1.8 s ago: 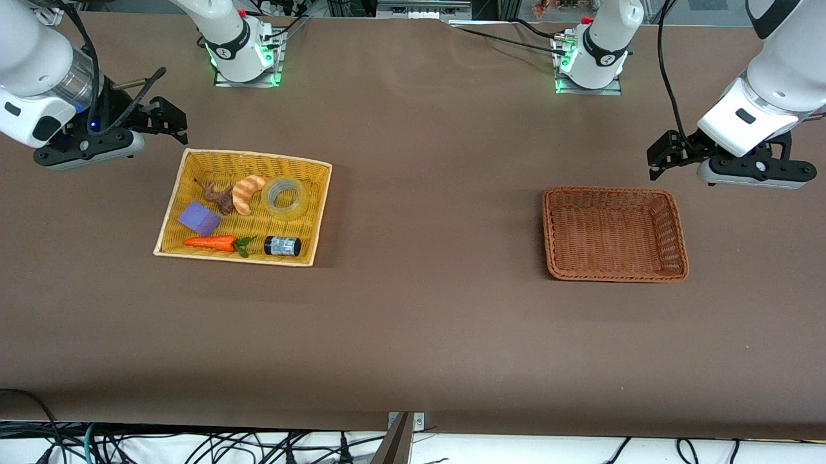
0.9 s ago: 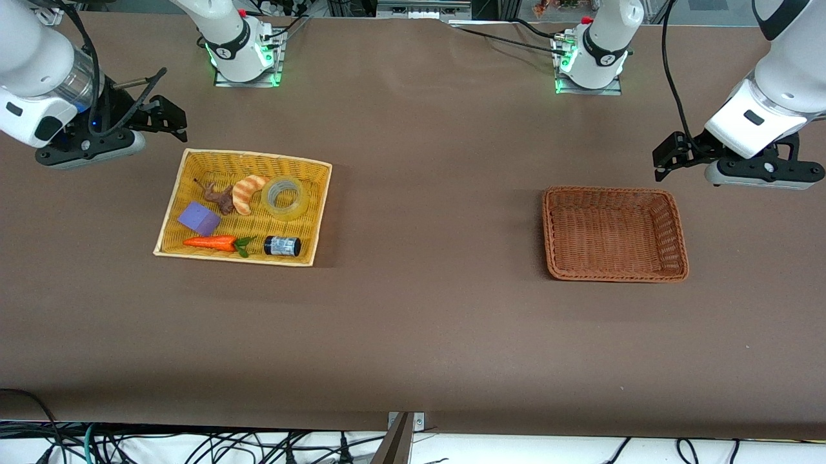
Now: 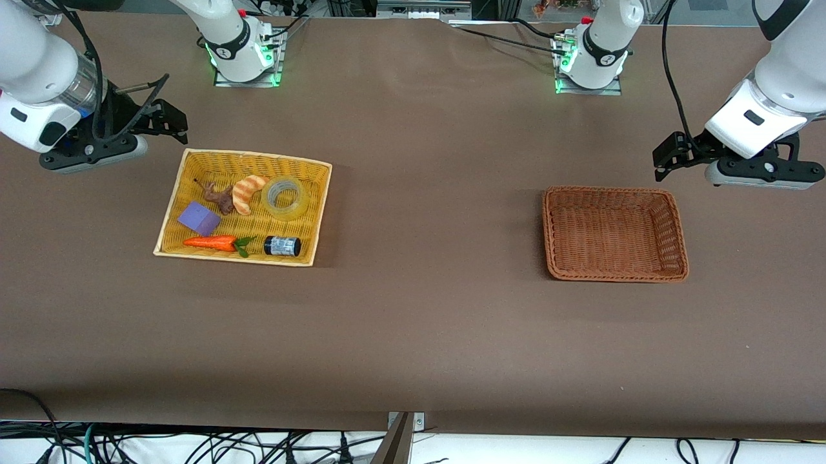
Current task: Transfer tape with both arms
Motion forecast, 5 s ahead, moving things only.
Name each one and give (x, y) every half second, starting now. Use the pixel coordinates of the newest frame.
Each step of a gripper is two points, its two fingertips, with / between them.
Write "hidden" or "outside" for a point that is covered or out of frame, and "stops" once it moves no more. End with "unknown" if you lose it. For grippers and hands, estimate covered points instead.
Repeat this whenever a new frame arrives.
robot's right gripper: (134, 155)/(183, 142) (134, 155)/(183, 142) (134, 155)/(183, 142) (134, 155)/(183, 142) (133, 155)/(183, 142) (133, 154)/(183, 142) (134, 155)/(183, 143) (136, 155)/(185, 143) (196, 184)/(238, 177) (245, 184)/(279, 180) (252, 190)/(285, 186)

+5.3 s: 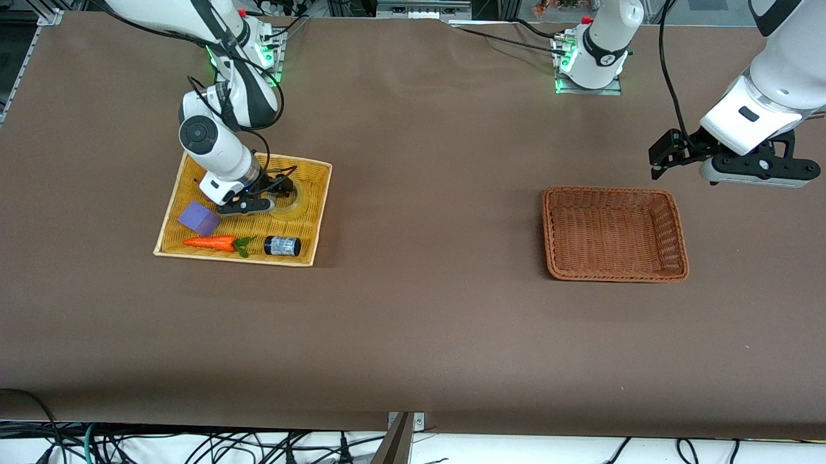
yellow tape roll: (284, 197) (286, 200) (288, 202) (352, 199) (454, 194) (466, 199) stops
robot's left gripper: (655, 174)/(709, 179) (655, 174)/(709, 179) (655, 174)/(708, 179) (655, 174)/(708, 179) (655, 174)/(708, 179) (655, 174)/(708, 179) (655, 174)/(708, 179) (653, 174)/(706, 179) (601, 158)/(651, 170) (500, 144)/(538, 166) (490, 185)/(524, 205)
robot's right gripper: (255, 199)/(287, 196) (266, 203)/(280, 202) (260, 205)/(268, 204) (319, 201)/(328, 200) (437, 190)/(445, 191) (448, 194)/(456, 195) (445, 200)/(454, 201) (424, 203)/(457, 208) (308, 218)/(353, 216) (160, 164)/(211, 154) (122, 149)/(173, 139)

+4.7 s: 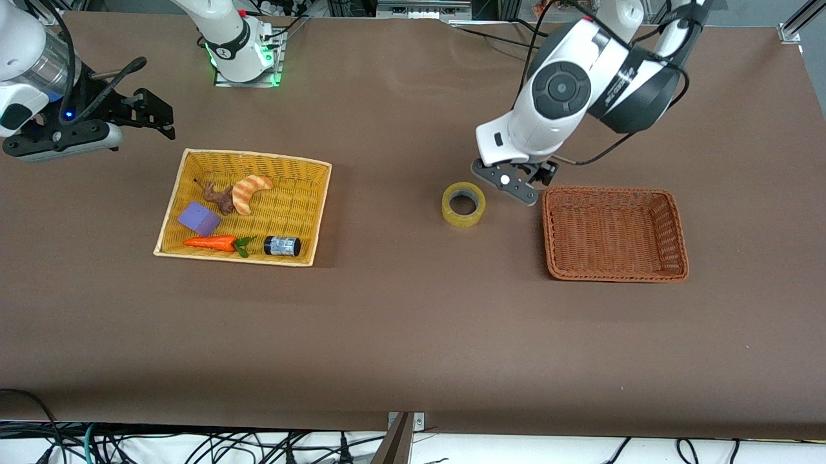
yellow tape roll: (463, 204) (463, 204) (463, 204) (463, 204) (464, 207) (469, 209) (521, 217) hidden hidden hidden (590, 241)
robot's left gripper: (495, 155)/(531, 176) (481, 203)/(513, 221) (458, 199)/(486, 217) (466, 207)/(493, 226) (470, 213)/(487, 224) (480, 218)/(487, 223) (539, 225)/(547, 230) (593, 245)/(600, 250) (601, 244)/(614, 256) (580, 231)/(613, 259) (648, 206)/(701, 225)
robot's right gripper: (120, 149)/(172, 138) (120, 149)/(171, 139) (110, 155)/(162, 147) stops

